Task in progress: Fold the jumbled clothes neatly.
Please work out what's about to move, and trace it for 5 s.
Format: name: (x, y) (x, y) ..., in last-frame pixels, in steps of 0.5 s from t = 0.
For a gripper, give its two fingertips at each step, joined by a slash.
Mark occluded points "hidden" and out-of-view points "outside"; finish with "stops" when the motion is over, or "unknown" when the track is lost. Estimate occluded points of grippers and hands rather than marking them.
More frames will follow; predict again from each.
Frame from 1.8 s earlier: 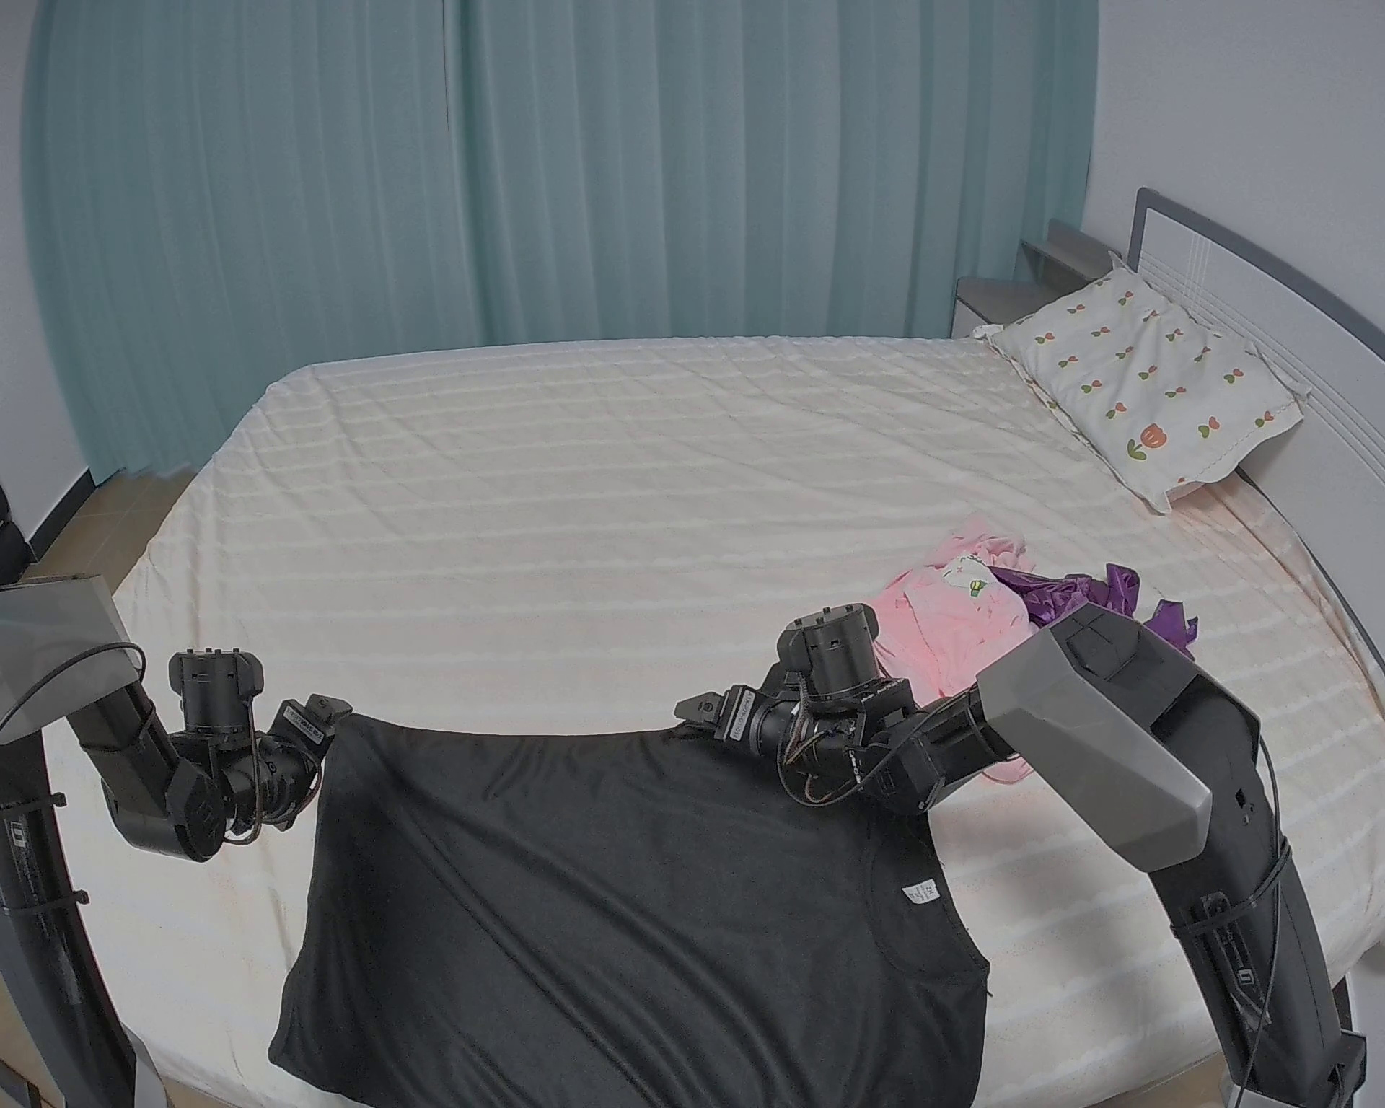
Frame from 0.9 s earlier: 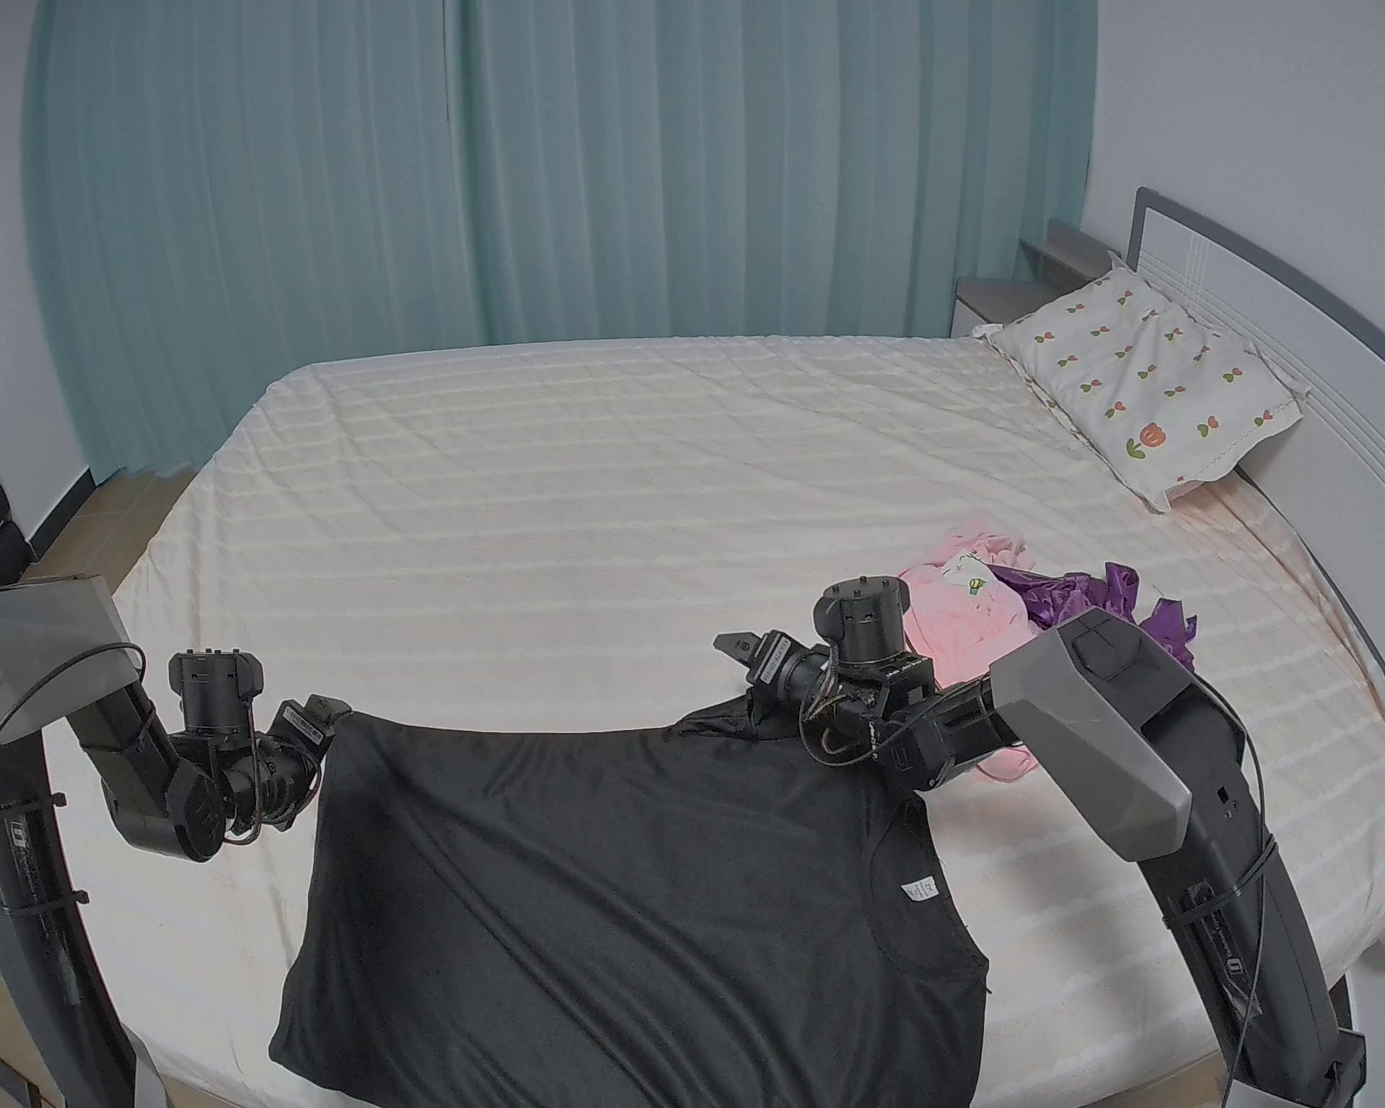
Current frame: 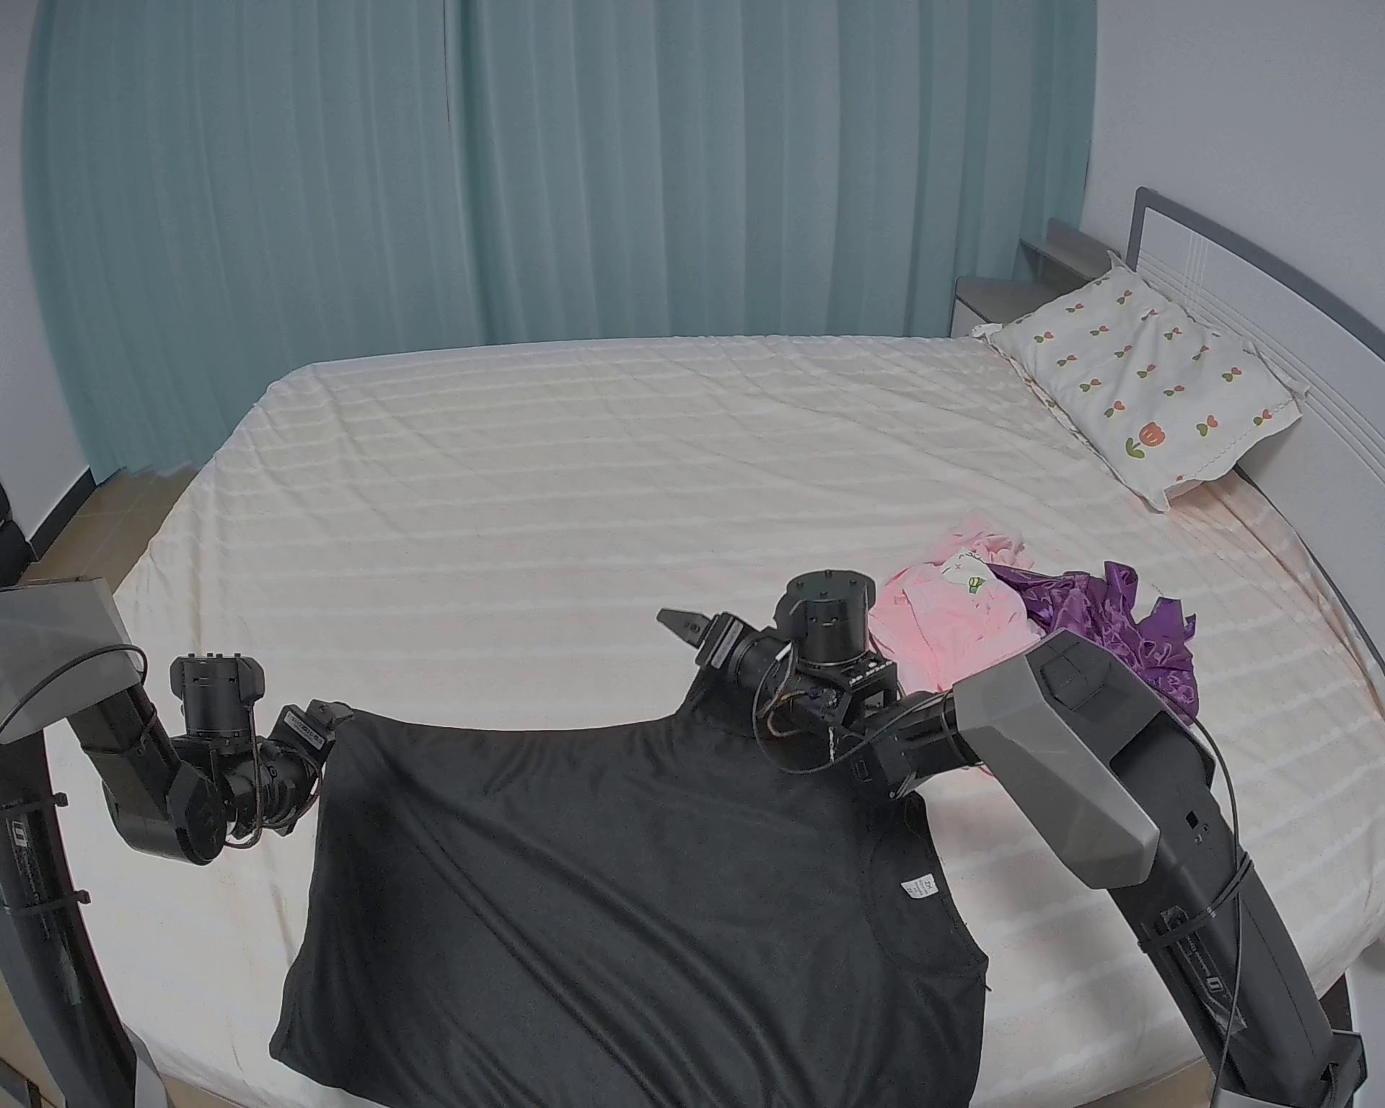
black T-shirt: (656, 922) (656, 920) (656, 913) (659, 855) (662, 797) (662, 784) (662, 782) (655, 785) (649, 789) stops
robot's left gripper: (309, 794)/(347, 717) (308, 795)/(347, 718) (311, 794)/(350, 716) (317, 847)/(361, 769) (297, 923)/(356, 865) (289, 924)/(355, 879) (329, 908)/(338, 902) (308, 923)/(312, 921) (300, 953)/(304, 951) (295, 958)/(300, 956) (300, 947)/(304, 945)
robot's right gripper: (671, 614)/(735, 655) (720, 603)/(781, 646) (759, 668)/(829, 710) (850, 759)/(921, 800) (903, 780)/(960, 828) (907, 791)/(963, 839) (912, 810)/(973, 849) (913, 827)/(982, 851) (885, 828)/(952, 853) (881, 838)/(952, 858) (900, 840)/(933, 848)

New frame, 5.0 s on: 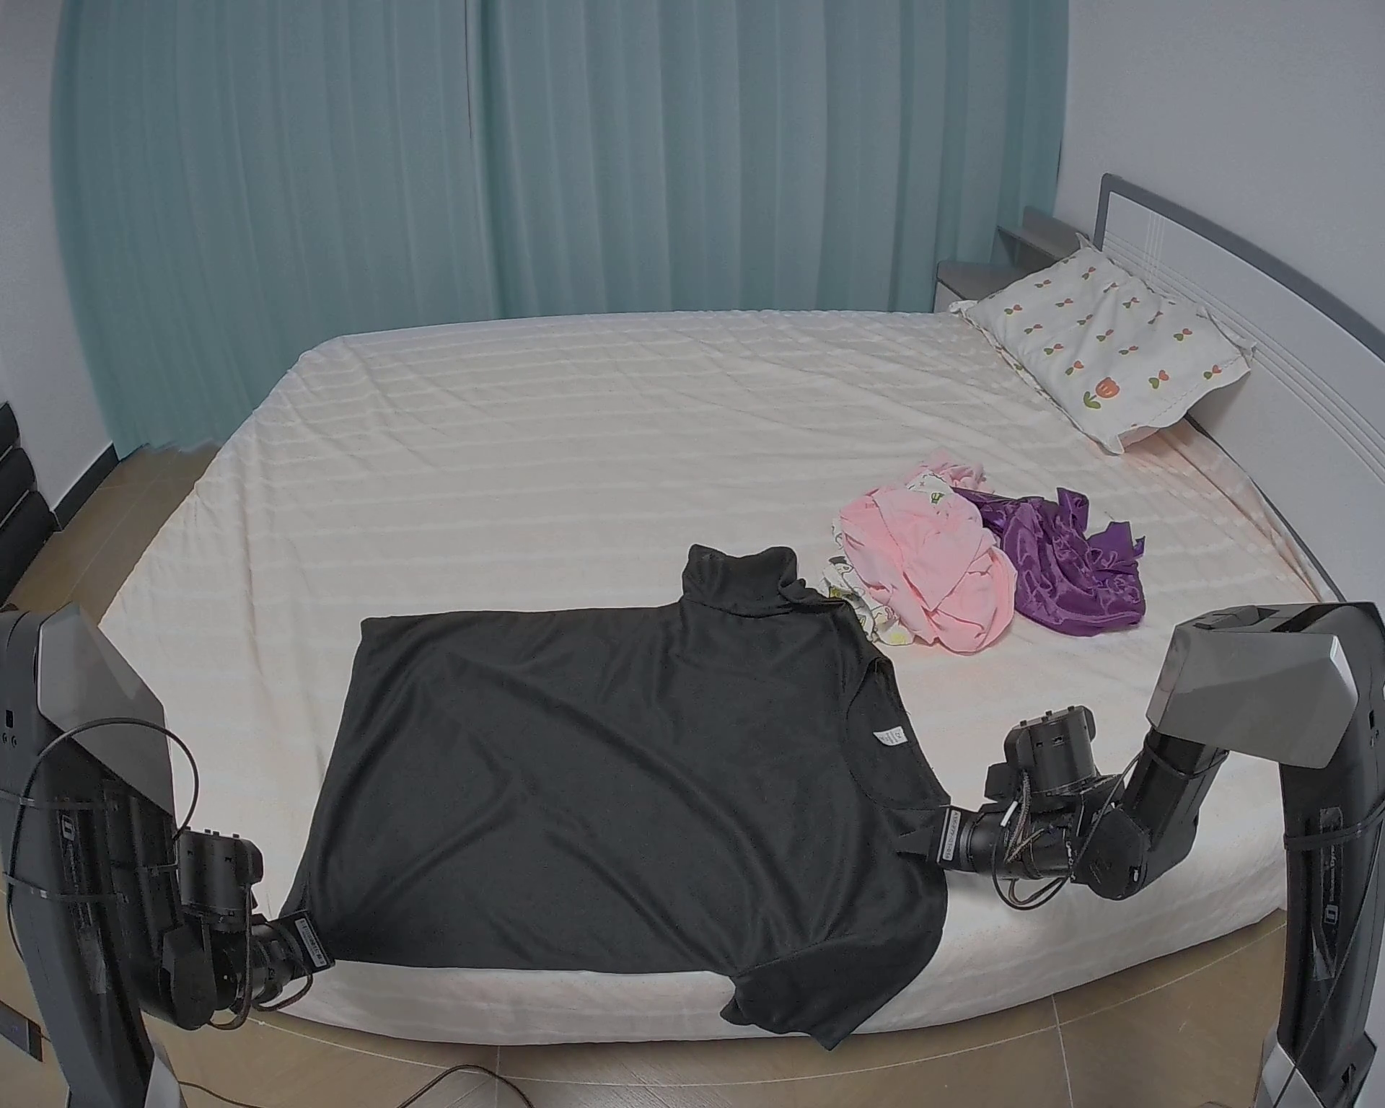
black T-shirt: (645, 790) (645, 762) (642, 754) (641, 751) (641, 751) (641, 751) (642, 753) (644, 754) (647, 765) (651, 780) (653, 799)
robot's left gripper: (300, 947)/(304, 945) (310, 921)/(314, 919) (333, 920)/(337, 918) (333, 920)/(337, 918) (333, 920)/(337, 917) (333, 920)/(337, 917) (333, 918)/(337, 916) (330, 913)/(334, 910) (317, 896)/(321, 893) (303, 908)/(307, 905) (299, 933)/(304, 931)
robot's right gripper: (900, 840)/(933, 848) (924, 735)/(928, 736) (895, 713)/(934, 724) (893, 773)/(961, 804) (819, 892)/(902, 910) (809, 925)/(898, 933) (806, 924)/(897, 927) (865, 931)/(871, 932) (947, 942)/(952, 942) (996, 973)/(1000, 973) (1016, 1005)/(1020, 1005)

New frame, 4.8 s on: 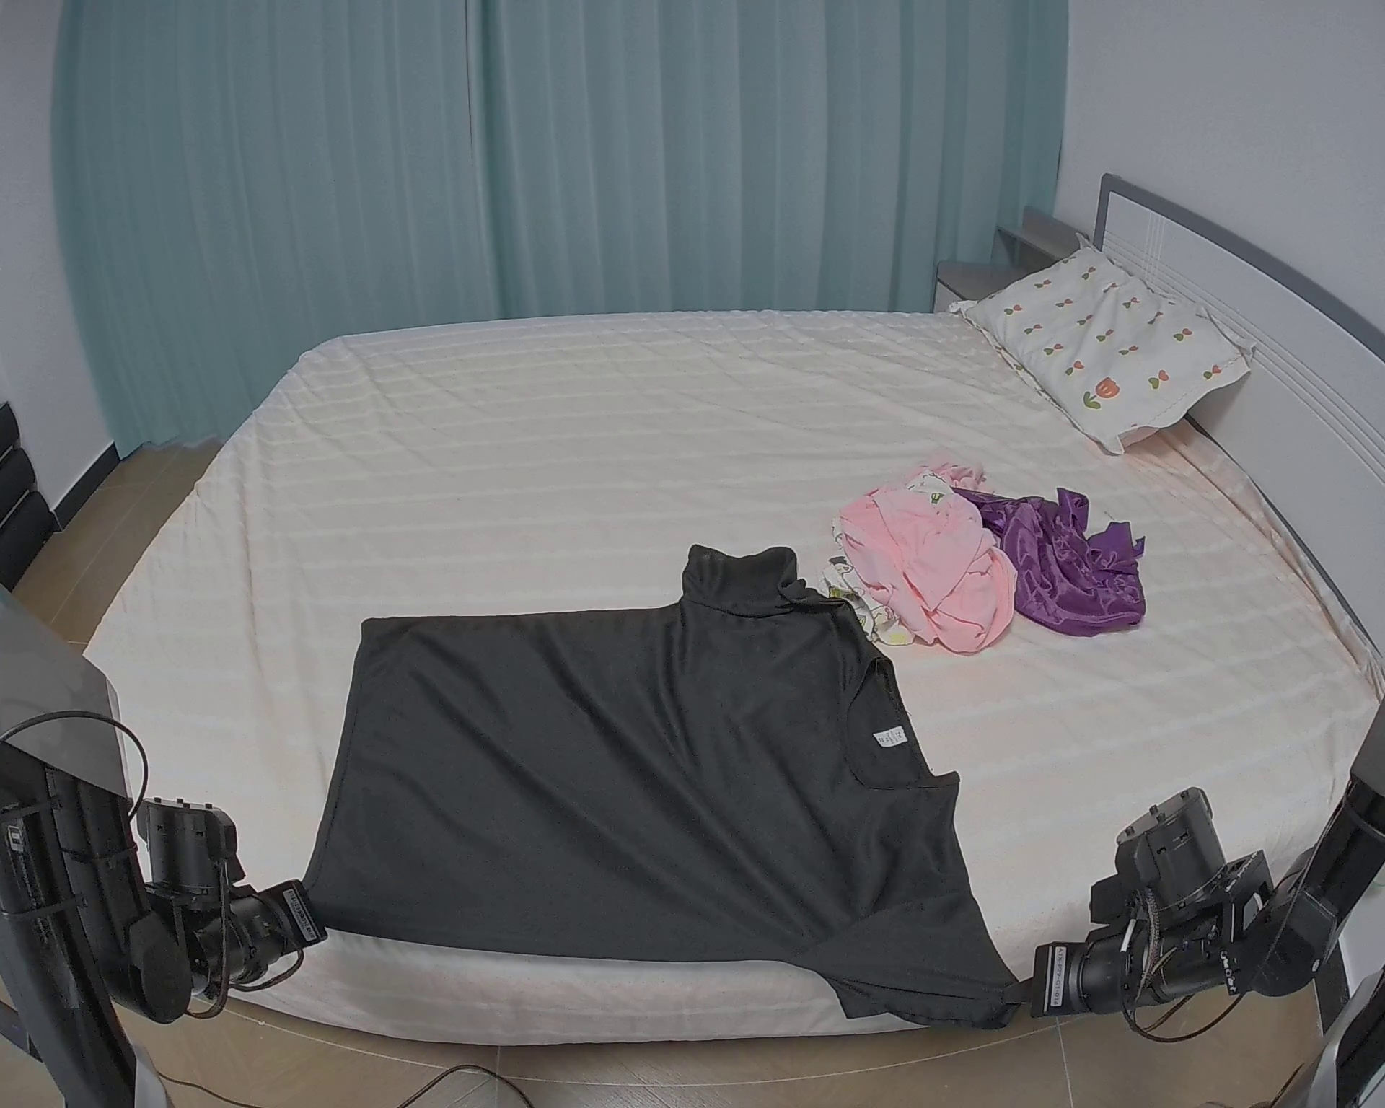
black T-shirt: (654, 790) (651, 813) (648, 837) (647, 825) (647, 790) (644, 787) stops
robot's left gripper: (300, 914)/(304, 912) (291, 967)/(296, 966) (279, 1008)/(283, 1008) (273, 985)/(278, 984) (275, 899)/(279, 897) (284, 844)/(289, 842) (300, 820)/(305, 818) (319, 808)/(323, 806) (316, 808)/(354, 789) (303, 822)/(366, 766) (298, 829)/(351, 760)
robot's right gripper: (1007, 991)/(1012, 991) (1021, 1015)/(1026, 1015) (1026, 1027)/(1030, 1026) (1023, 981)/(1028, 981) (1003, 872)/(1008, 872) (993, 817)/(997, 818) (967, 775)/(971, 776) (933, 760)/(937, 761) (890, 745)/(945, 764) (868, 716)/(931, 772) (835, 744)/(899, 799)

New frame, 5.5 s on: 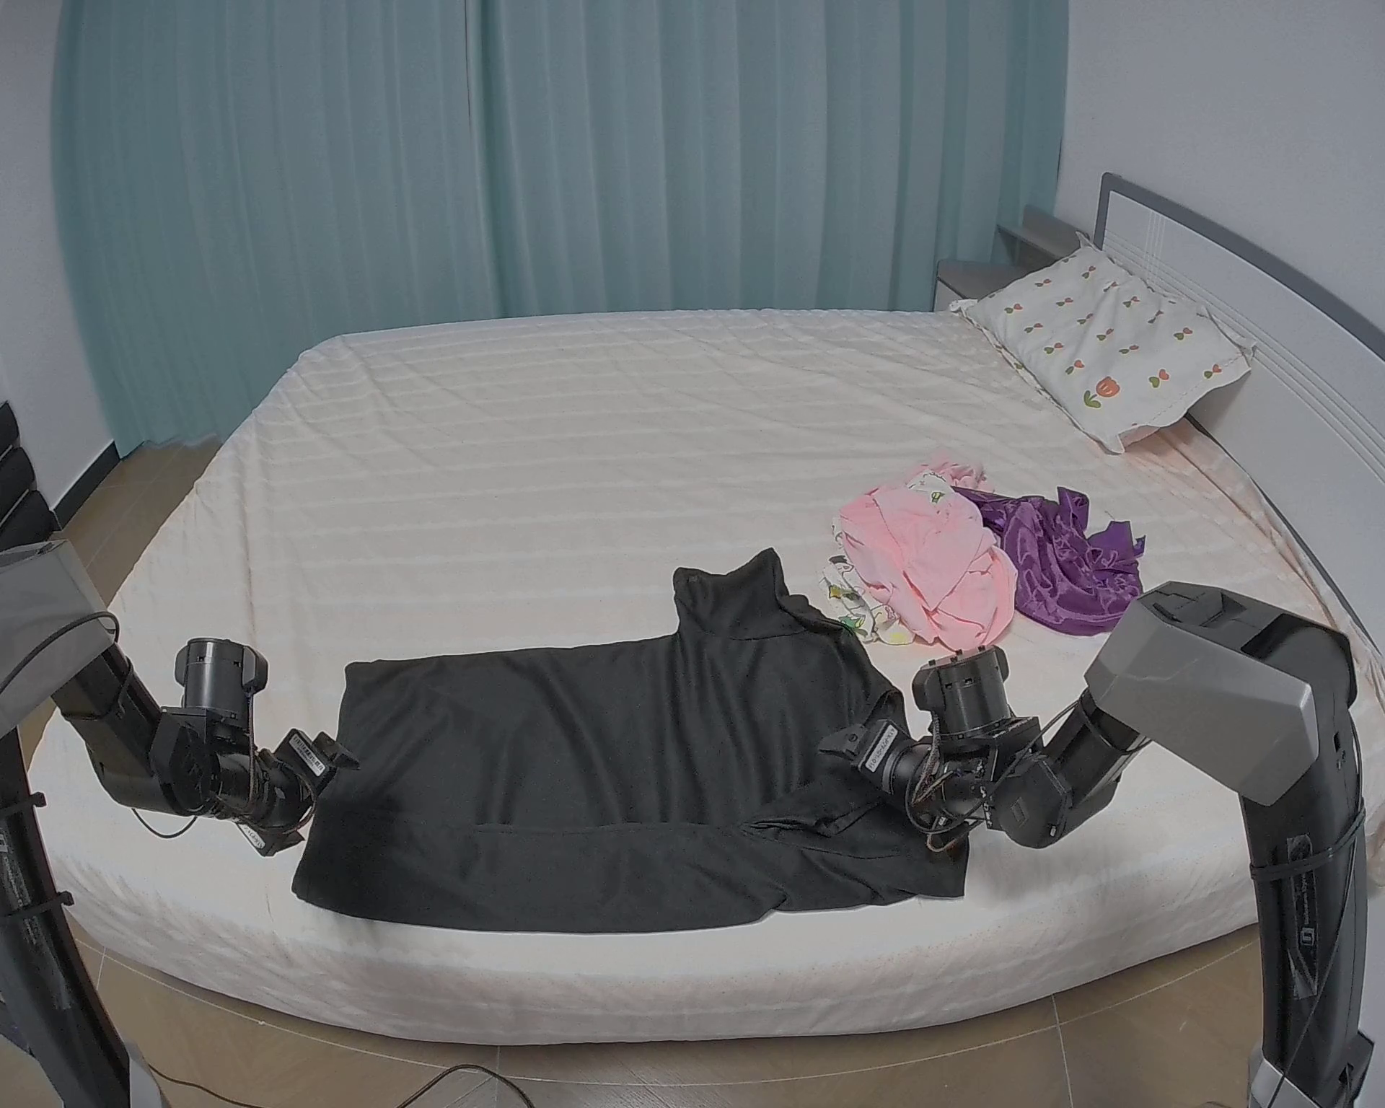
robot's right gripper: (827, 743)/(890, 794) (861, 770)/(865, 773) (854, 770)/(877, 787) (823, 752)/(892, 803) (857, 773)/(861, 776) (867, 764)/(871, 767) (862, 779)/(866, 782) (838, 847)/(932, 890) (850, 806)/(935, 852) (847, 809)/(928, 847) (892, 835)/(896, 837)

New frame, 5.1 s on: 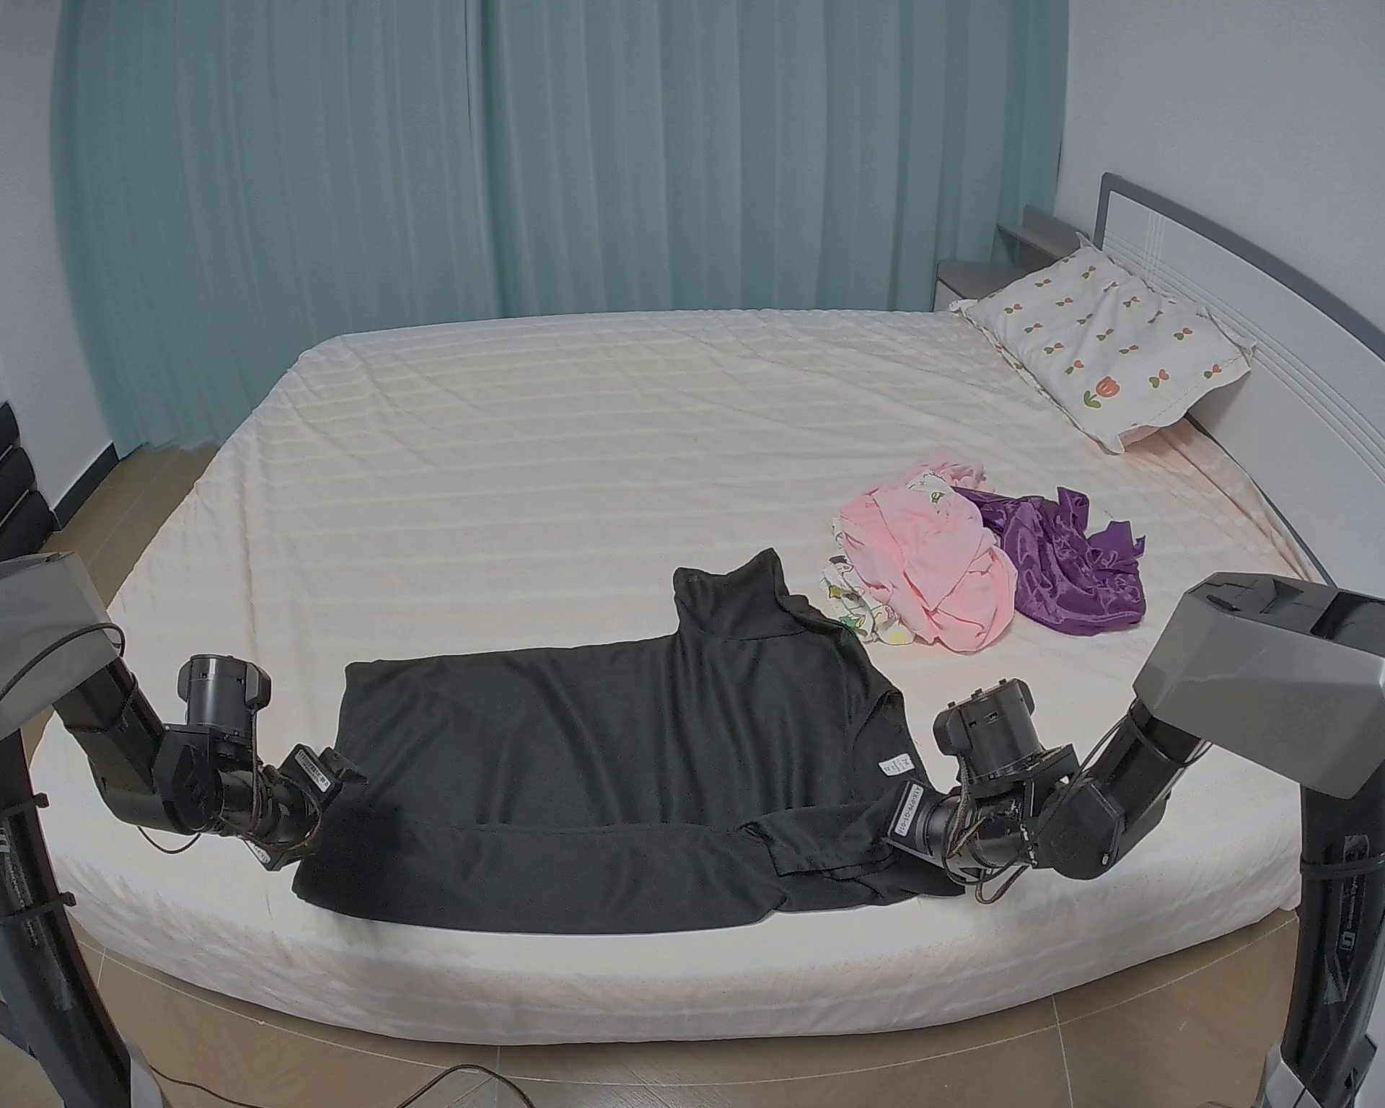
robot's right gripper: (893, 832)/(898, 834) (894, 800)/(899, 803) (899, 752)/(903, 756) (923, 815)/(928, 818) (898, 850)/(987, 874) (867, 806)/(951, 833) (858, 818)/(938, 844) (899, 835)/(909, 837) (923, 807)/(928, 809) (886, 784)/(952, 812) (893, 760)/(959, 801)

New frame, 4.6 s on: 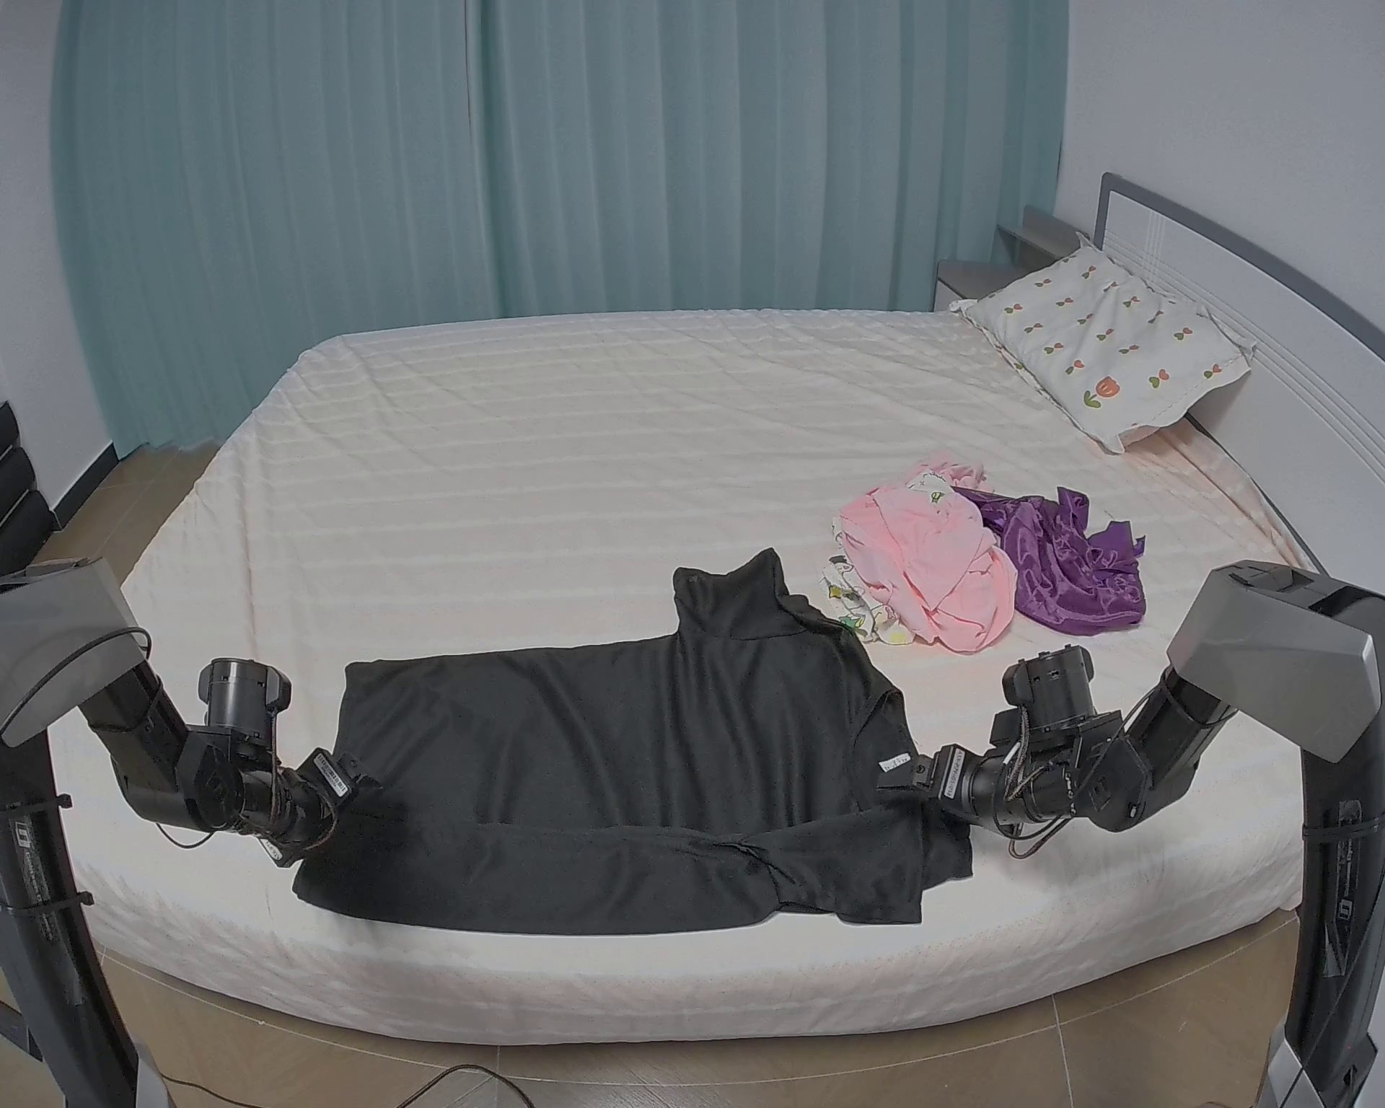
black T-shirt: (645, 781) (645, 781) (643, 807) (645, 865) (656, 874) (672, 896) (689, 918) stops
robot's left gripper: (316, 846)/(375, 784) (300, 833)/(357, 772) (291, 819)/(341, 751) (288, 822)/(338, 754) (287, 825)/(338, 757) (290, 830)/(340, 762) (306, 813)/(358, 746) (329, 793)/(394, 756) (349, 797)/(407, 772) (374, 784)/(378, 782) (370, 791)/(375, 789)
robot's right gripper: (883, 780)/(954, 812) (902, 742)/(963, 791) (926, 715)/(981, 776) (925, 719)/(981, 780) (921, 725)/(978, 785) (922, 724)/(979, 784) (917, 728)/(975, 786) (911, 734)/(970, 791) (898, 734)/(961, 785) (867, 695)/(937, 726) (823, 708)/(898, 717)

